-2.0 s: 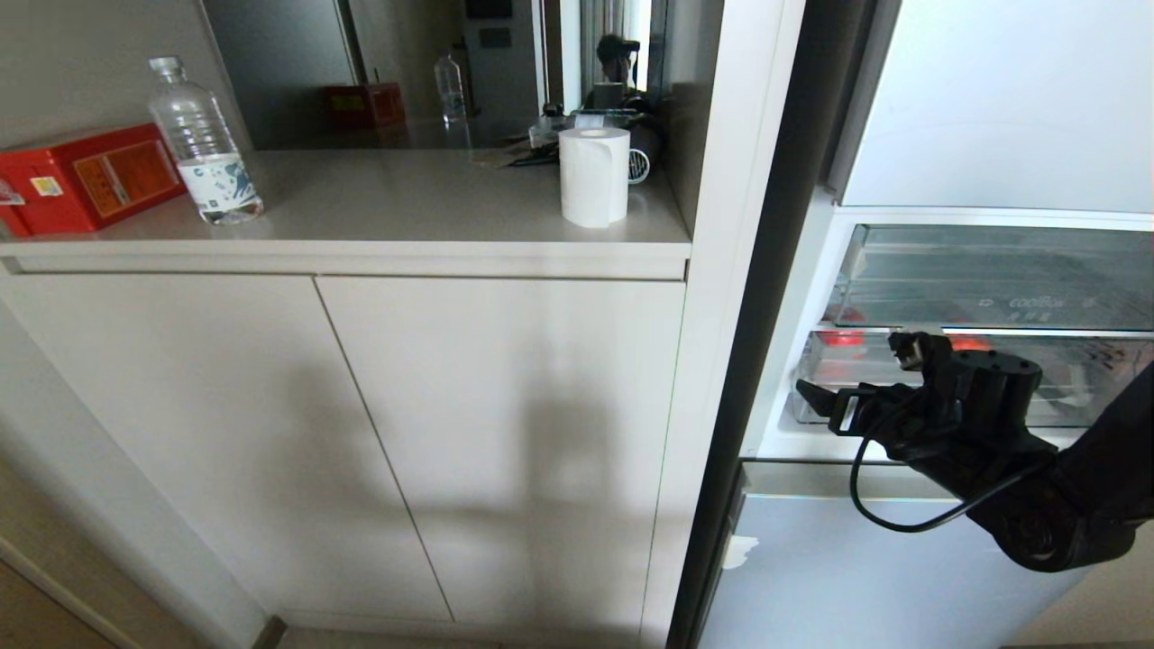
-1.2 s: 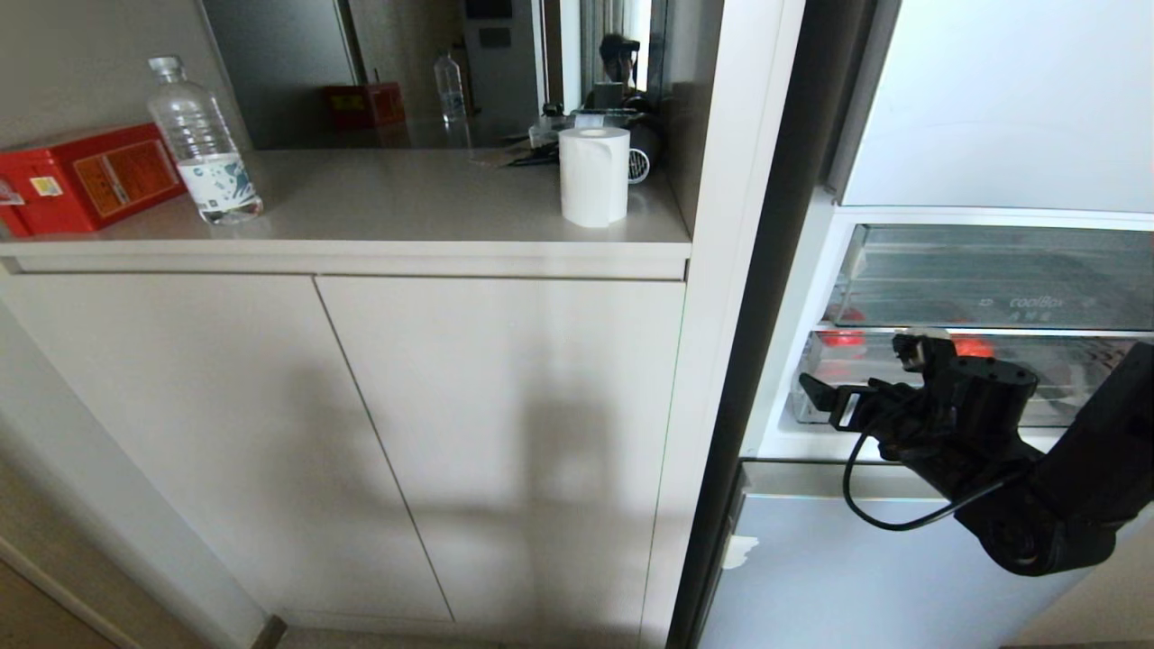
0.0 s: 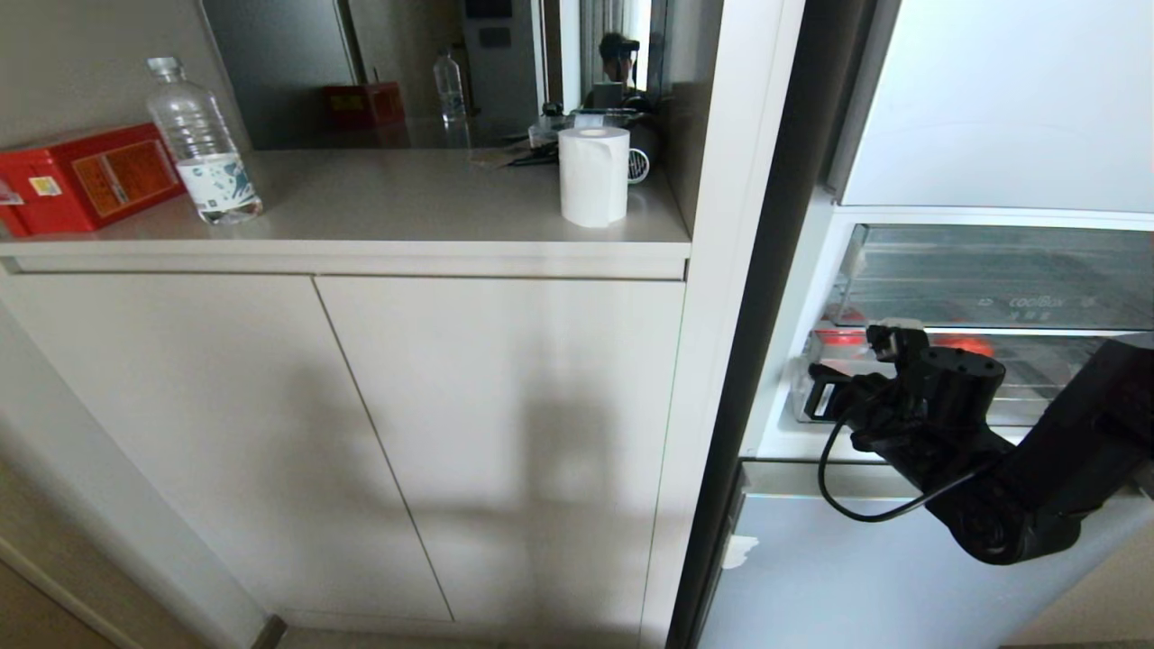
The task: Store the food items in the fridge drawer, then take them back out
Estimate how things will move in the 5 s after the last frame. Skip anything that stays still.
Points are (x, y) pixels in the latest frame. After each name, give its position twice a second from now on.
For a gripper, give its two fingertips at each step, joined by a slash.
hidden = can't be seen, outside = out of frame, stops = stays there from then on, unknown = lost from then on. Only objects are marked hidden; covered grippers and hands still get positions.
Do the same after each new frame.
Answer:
clear plastic fridge drawer: (974, 379) (978, 384) (984, 393) (990, 407) (996, 421) (1000, 434) (995, 429) (995, 429) (995, 429) (996, 433) (1001, 447)
red apple: (840, 334) (846, 339) (855, 348) (871, 367) (887, 386) (901, 403) (893, 400) (893, 400) (893, 400) (897, 405) (913, 424)
bumpy orange fruit: (965, 348) (972, 353) (984, 362) (1007, 382) (1030, 402) (1050, 420) (1037, 416) (1037, 416) (1037, 416) (1044, 423) (1068, 443)
robot's right gripper: (812, 364)/(815, 365) (814, 365)/(816, 365) (830, 388)/(832, 388) (842, 418)/(845, 418) (871, 454)/(874, 454) (922, 465)/(925, 465) (921, 439)/(973, 441) (937, 337)/(1025, 346) (950, 364)/(1053, 366) (935, 404)/(1033, 407) (976, 449)/(1084, 457)

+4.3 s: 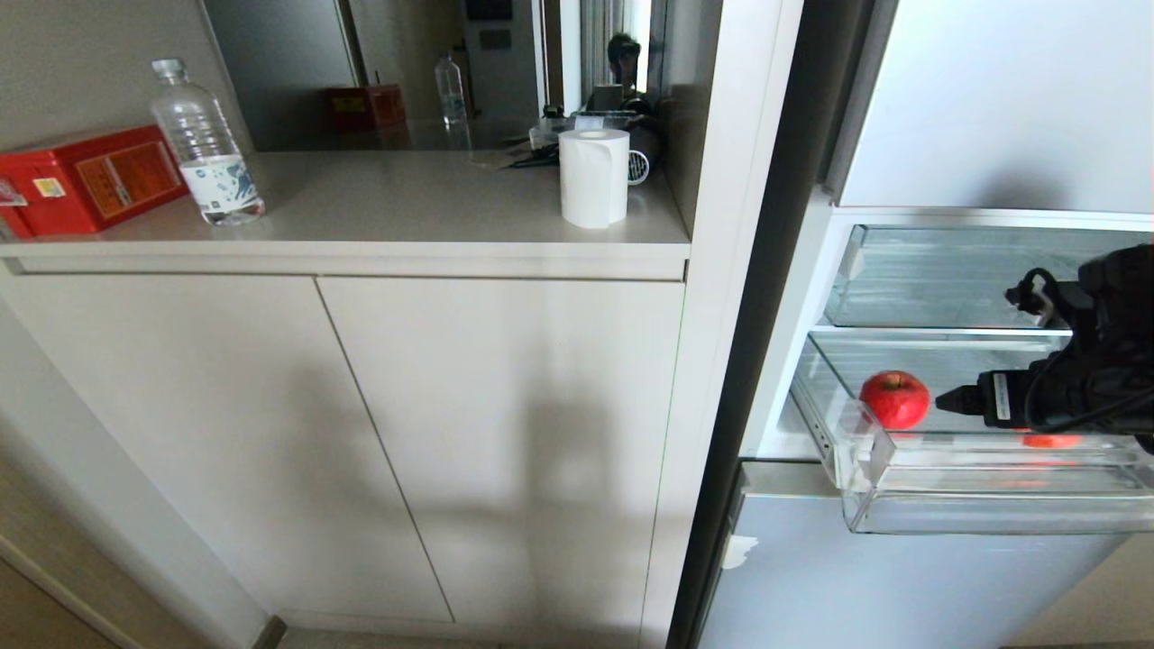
clear plastic fridge drawer: (995, 429) (999, 441) (1005, 459) (1006, 464) stops
red apple: (893, 400) (906, 415) (926, 441) (930, 447) (934, 452) (934, 452) (934, 452) (934, 452) (934, 452) (951, 455) (974, 458)
bumpy orange fruit: (1037, 416) (1059, 435) (1085, 459) (1090, 466) stops
robot's right gripper: (942, 397)/(1043, 399) (952, 437)/(1054, 442) (993, 446)/(1101, 457) (992, 466)/(1099, 477) (1018, 490)/(1130, 501) (962, 431)/(1063, 440) (905, 416)/(993, 424) (884, 426)/(966, 434) (875, 434)/(955, 443) (883, 438)/(940, 445) (901, 435)/(961, 441)

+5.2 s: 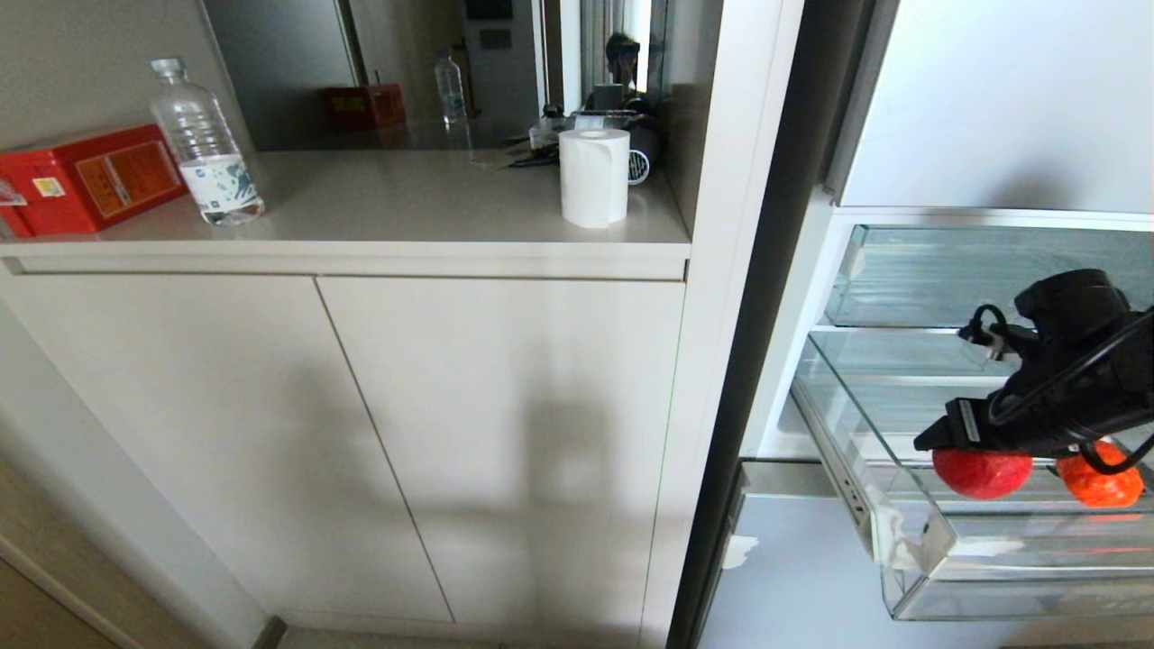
red apple: (983, 460) (1073, 475) (1152, 499) hidden hidden hidden hidden hidden hidden hidden hidden
robot's right gripper: (919, 440)/(983, 447) (1005, 437)/(1082, 443) (1152, 451)/outside outside outside stops

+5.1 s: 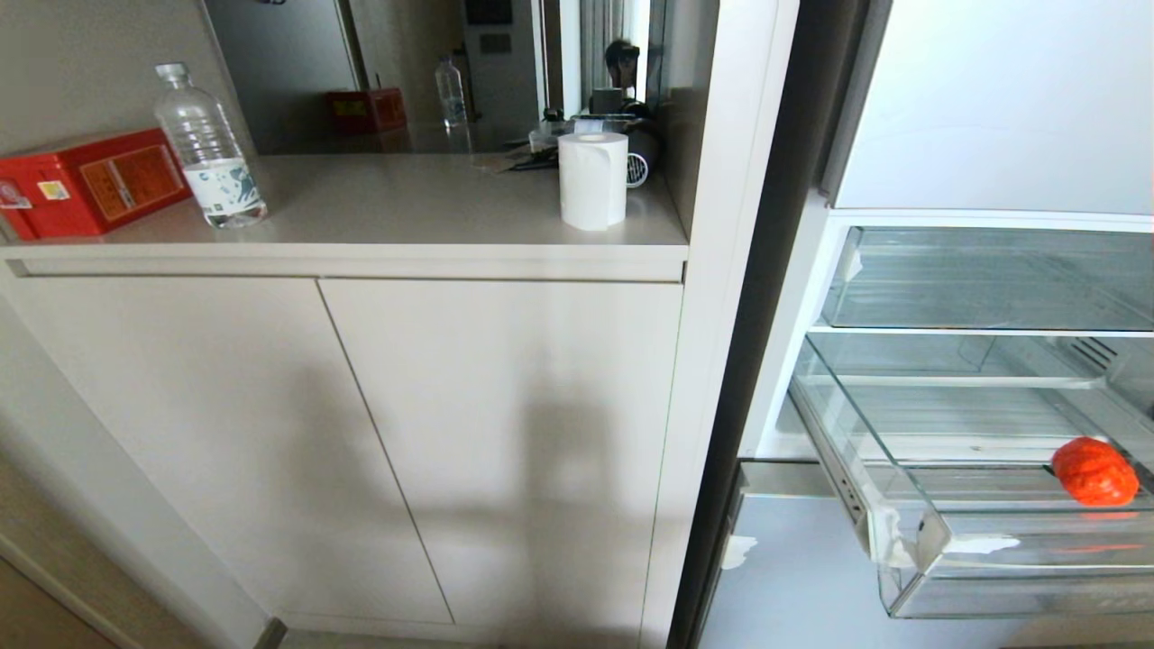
robot's right gripper: outside outside outside outside outside outside outside outside outside (1151, 366)/outside (1088, 378)/outside

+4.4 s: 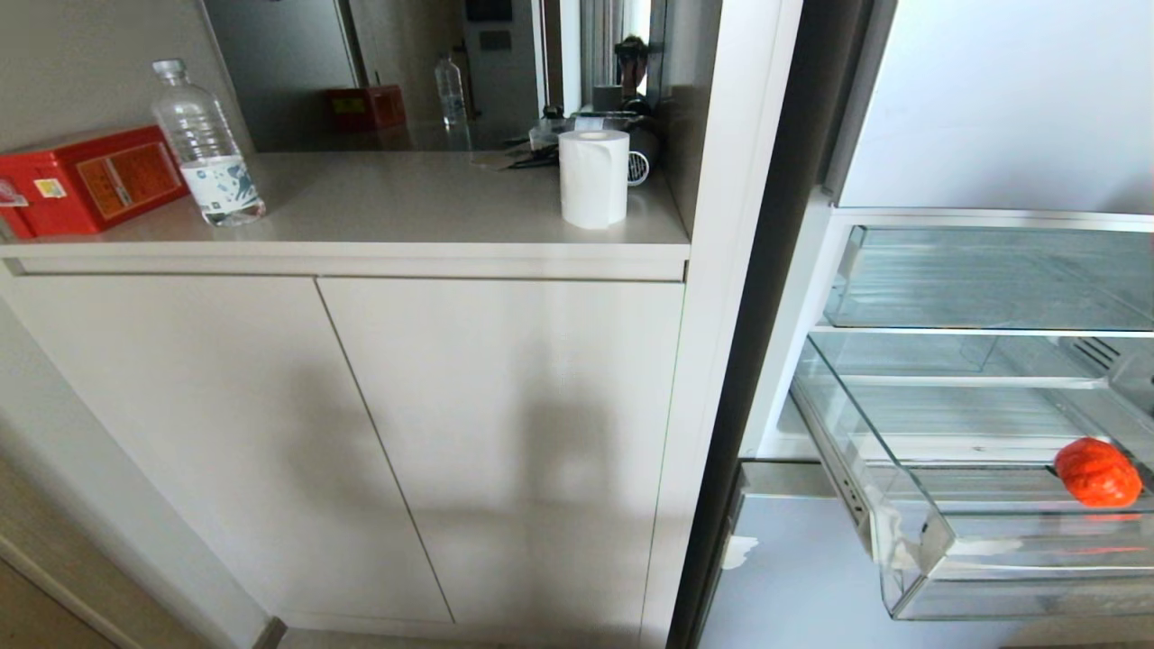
bumpy orange fruit: (1096, 472) (1096, 472) (1096, 472) (1096, 472) (1096, 472) (1096, 471) (1095, 469) (1093, 475) (1103, 477) (1125, 447) hidden
robot's right gripper: outside (1100, 373)/outside (1053, 405)/(1150, 425) (1046, 416)/(1144, 437) (1044, 420)/(1143, 442) (1038, 430)/(1137, 453) (1030, 446)/(1128, 470) (1032, 451)/(1128, 475) (1053, 459)/(1120, 476) (1081, 418)/(1150, 437) outside

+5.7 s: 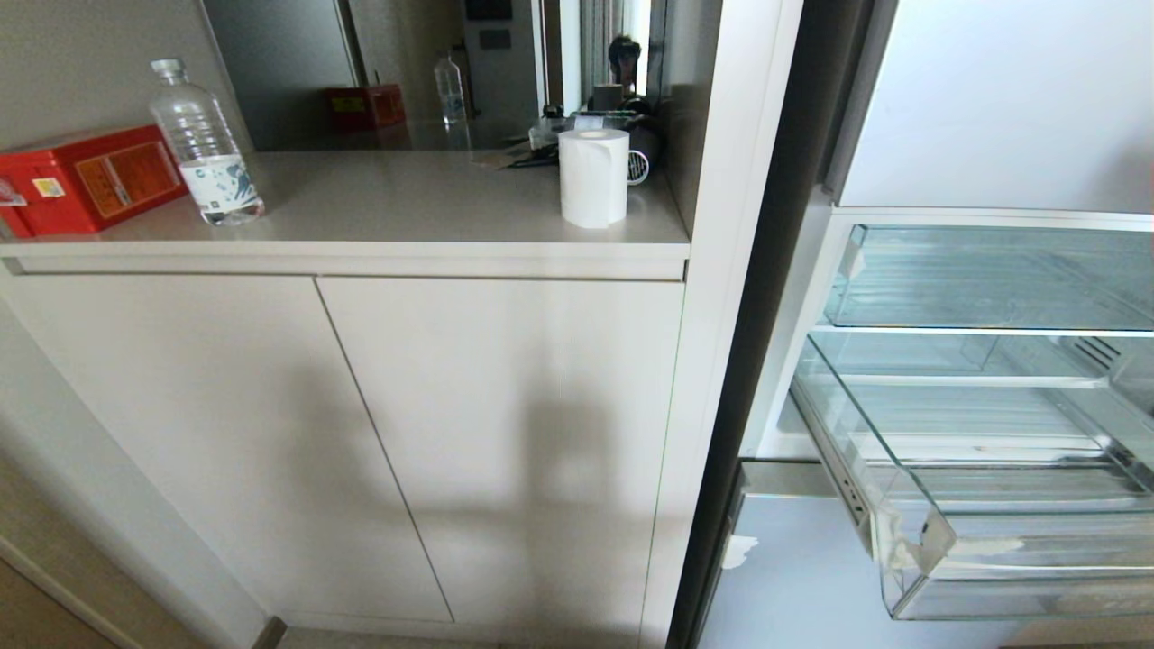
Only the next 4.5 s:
clear plastic fridge drawer: (1008, 469) (925, 445) (813, 412) (751, 397) (722, 396) (710, 395) stops

